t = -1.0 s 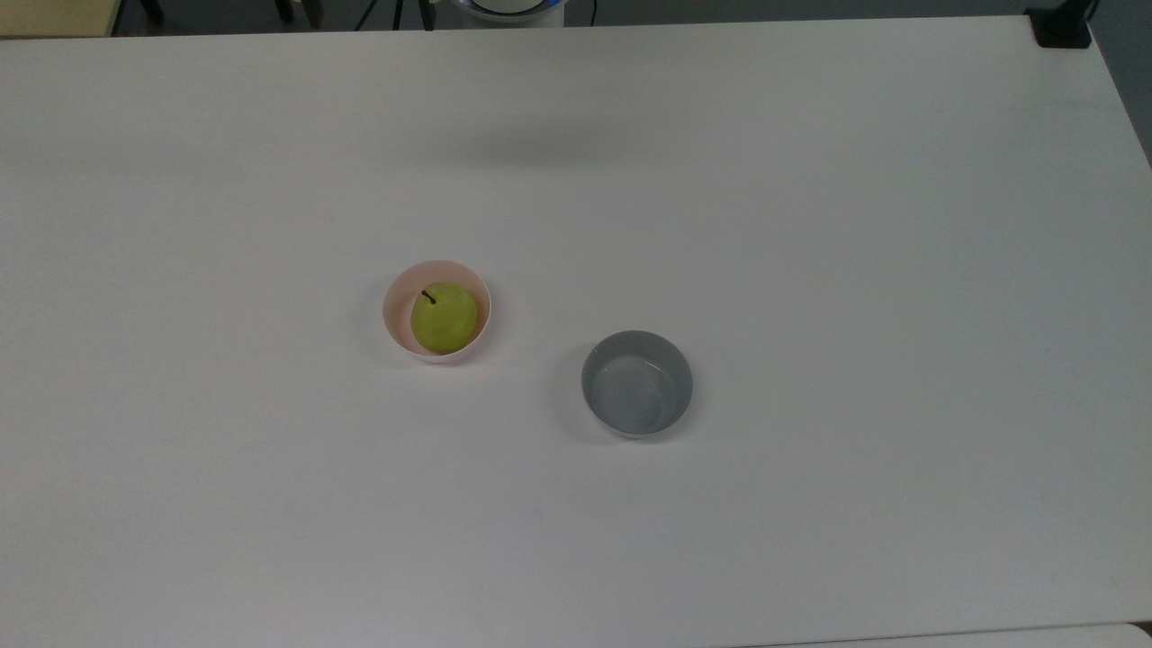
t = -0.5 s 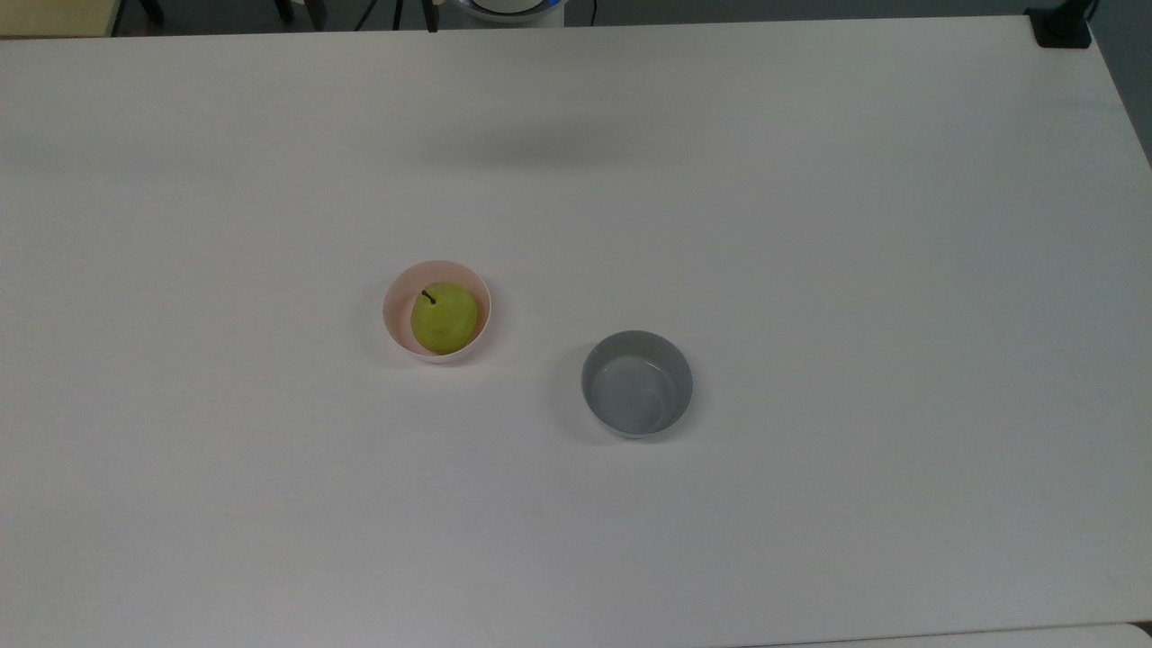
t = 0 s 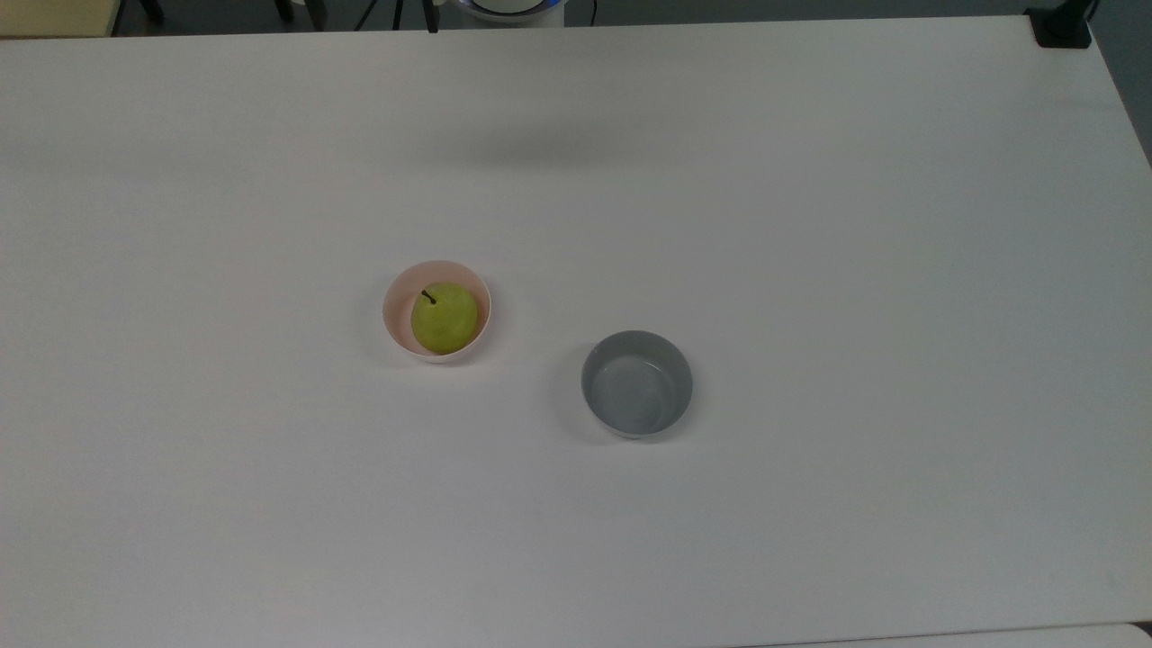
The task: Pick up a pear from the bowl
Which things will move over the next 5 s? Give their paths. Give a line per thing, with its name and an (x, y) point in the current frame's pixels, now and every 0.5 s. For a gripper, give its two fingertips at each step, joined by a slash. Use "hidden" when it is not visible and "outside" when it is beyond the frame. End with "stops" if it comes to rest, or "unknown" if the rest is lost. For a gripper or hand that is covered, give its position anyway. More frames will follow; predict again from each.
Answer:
green pear: (445, 317) (445, 317) (445, 317) (445, 317) (445, 317) (445, 317) (447, 318) (446, 314) (427, 277) (368, 195) (280, 160)
gripper: (326, 25)/(428, 26) (325, 44)/(426, 37) (312, 101)/(408, 75) (324, 199)/(416, 176) (371, 263)/(455, 238) (394, 307)/(474, 282) (417, 321)/(475, 301) (424, 320)/(466, 306) (403, 273)/(447, 259) (350, 185)/(399, 172) (242, 142)/(294, 130)

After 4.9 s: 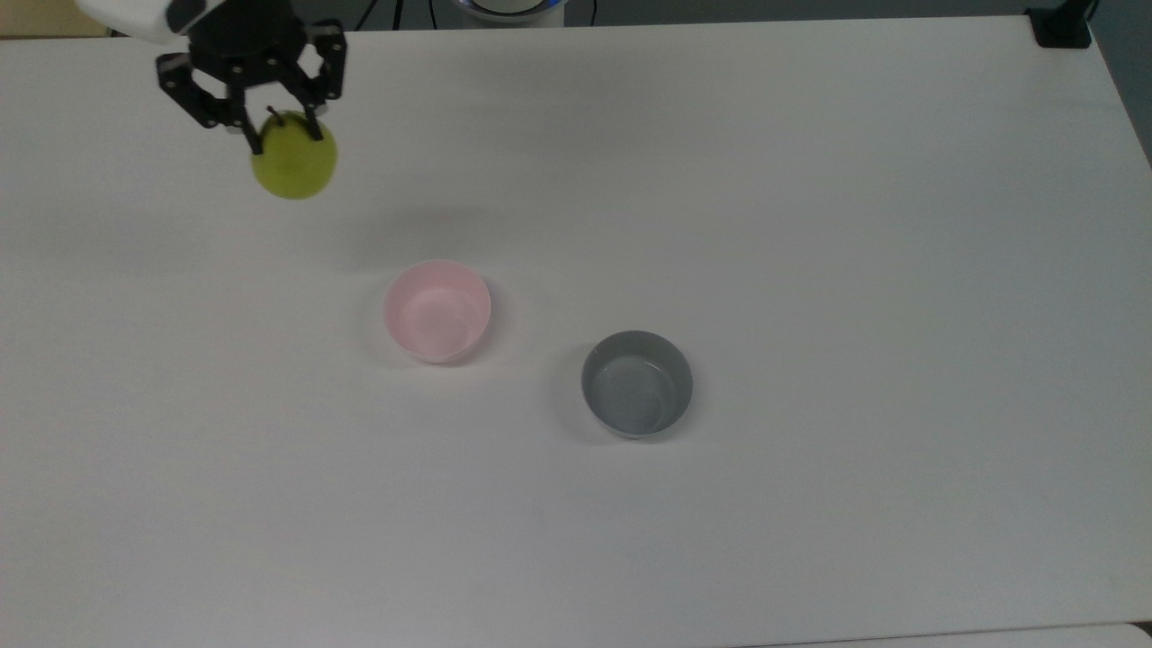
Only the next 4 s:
green pear: (293, 155) (228, 188) (218, 251) (241, 299) stops
gripper: (265, 147)/(317, 135) (191, 185)/(242, 173) (179, 256)/(225, 247) (207, 302)/(250, 293) (181, 298)/(255, 284) (157, 198)/(251, 192) (192, 30)/(292, 34) outside (289, 12)/(392, 12)

